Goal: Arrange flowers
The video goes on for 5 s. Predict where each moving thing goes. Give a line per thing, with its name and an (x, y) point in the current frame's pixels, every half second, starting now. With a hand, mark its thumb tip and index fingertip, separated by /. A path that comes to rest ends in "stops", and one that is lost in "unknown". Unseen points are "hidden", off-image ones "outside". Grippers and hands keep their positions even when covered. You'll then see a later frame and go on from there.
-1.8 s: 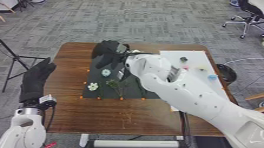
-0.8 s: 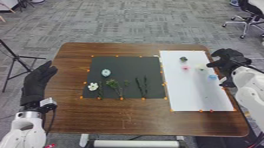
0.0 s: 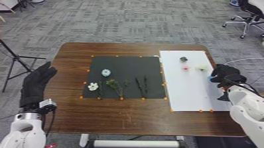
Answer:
small blue flower: (212, 77) hidden hidden hidden (105, 81) (110, 81) (112, 82) (112, 80) (114, 77) stops
right hand: (210, 80)/(211, 76) (208, 68)/(207, 66) (186, 67)/(184, 65) (149, 73)/(146, 71) (112, 79)/(109, 77) (110, 80)/(107, 78) (113, 81)/(109, 78) (114, 79)/(110, 76) (114, 73)/(111, 67) (138, 51)/(139, 35) (177, 58)/(181, 47)

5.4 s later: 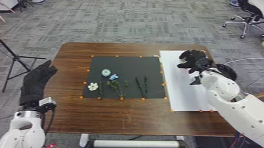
pink flower: (186, 68) hidden hidden hidden hidden hidden hidden hidden hidden (124, 79) (124, 79)
left hand: (45, 75)/(57, 69) (46, 76)/(58, 69) (47, 76)/(58, 69) (47, 76)/(59, 69) (48, 76)/(61, 70) (50, 76)/(62, 70) stops
right hand: (177, 66)/(179, 58) (182, 71)/(183, 63) (183, 73)/(184, 69) (157, 67)/(156, 63) (133, 74)/(131, 70) (115, 80)/(112, 76) (118, 80)/(115, 76) (120, 80)/(117, 76) (120, 79)/(117, 74) (122, 75)/(120, 67) (139, 65)/(141, 49)

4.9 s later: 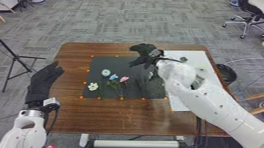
cream carnation flower: (202, 67) (202, 67) (202, 67) (201, 69) (190, 58) (175, 56) (161, 64) (148, 71) (142, 74) stops
right hand: (129, 65)/(130, 49) (181, 67)/(184, 52) (200, 68)/(203, 59) (199, 70)/(202, 65) (189, 61)/(191, 56) (175, 58)/(176, 53) (162, 65)/(161, 60) (149, 72)/(147, 67) (144, 75)/(141, 69) (144, 74)/(141, 68) (160, 66)/(159, 57)

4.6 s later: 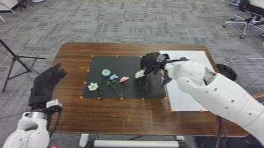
dark blue-green flower: (184, 60) (184, 60) hidden hidden (183, 62) (173, 68) (164, 74) (158, 79) (153, 84) (151, 87) (151, 87)
right hand: (144, 74)/(141, 68) (164, 65)/(163, 55) (177, 66)/(177, 56) (183, 65)/(183, 60) (181, 65)/(181, 60) (170, 70)/(172, 65) (162, 74)/(164, 71) (156, 80)/(159, 76) (150, 85)/(153, 80) (149, 84)/(152, 77) (158, 73)/(159, 64)

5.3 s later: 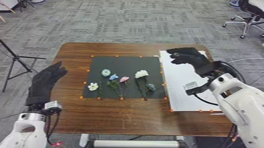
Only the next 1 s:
left hand: (51, 74)/(67, 71) (53, 72)/(69, 69) (62, 73)/(77, 71)
right hand: (172, 62)/(167, 51) (187, 61)/(189, 50) (187, 64)/(191, 55)

